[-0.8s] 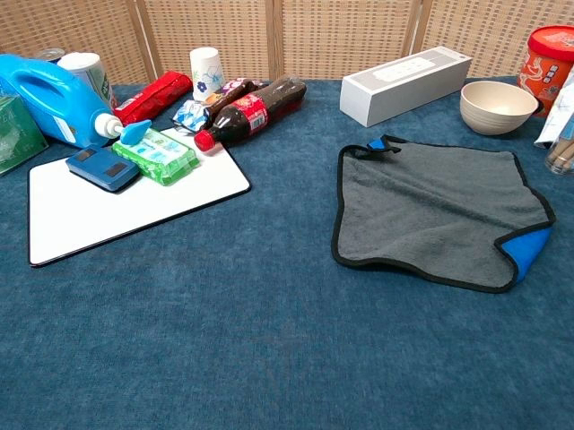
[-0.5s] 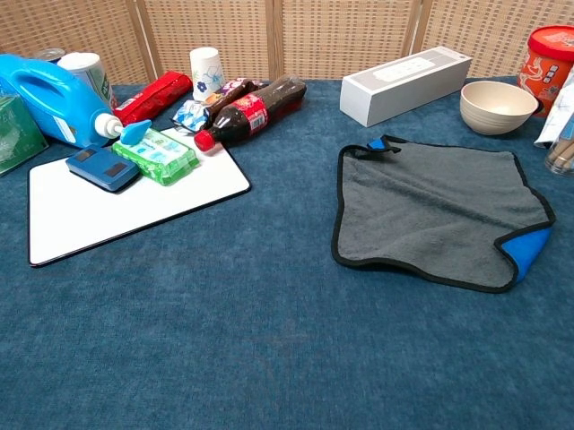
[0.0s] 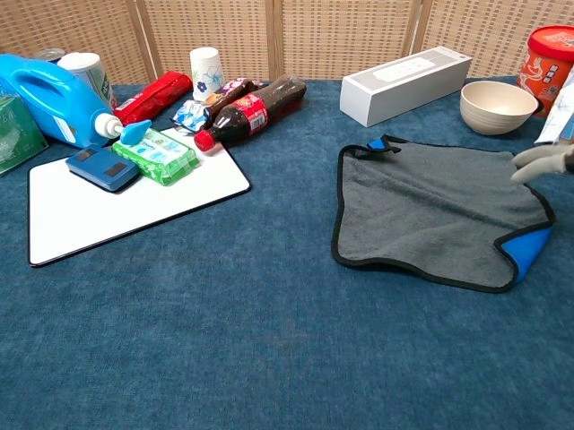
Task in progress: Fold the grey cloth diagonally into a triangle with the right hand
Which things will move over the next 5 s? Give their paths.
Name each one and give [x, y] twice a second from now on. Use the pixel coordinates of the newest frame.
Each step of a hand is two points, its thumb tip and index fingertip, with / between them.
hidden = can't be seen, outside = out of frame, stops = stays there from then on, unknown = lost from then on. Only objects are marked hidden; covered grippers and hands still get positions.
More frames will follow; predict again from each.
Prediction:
grey and blue cloth: [437, 211] [437, 211] [437, 211] [437, 211] [438, 212] [439, 213] [439, 212] [434, 208] [426, 201] [418, 193] [414, 188]
five-fingered robot hand: [572, 245]/[512, 179] [544, 288]/[468, 228] [523, 284]/[474, 252] [532, 269]/[500, 258] [539, 273]/[526, 271] [546, 279]/[539, 273] [546, 265]/[541, 258] [506, 221]/[503, 216] [464, 179]/[462, 173] [419, 150]/[417, 143] [397, 139]/[396, 130]

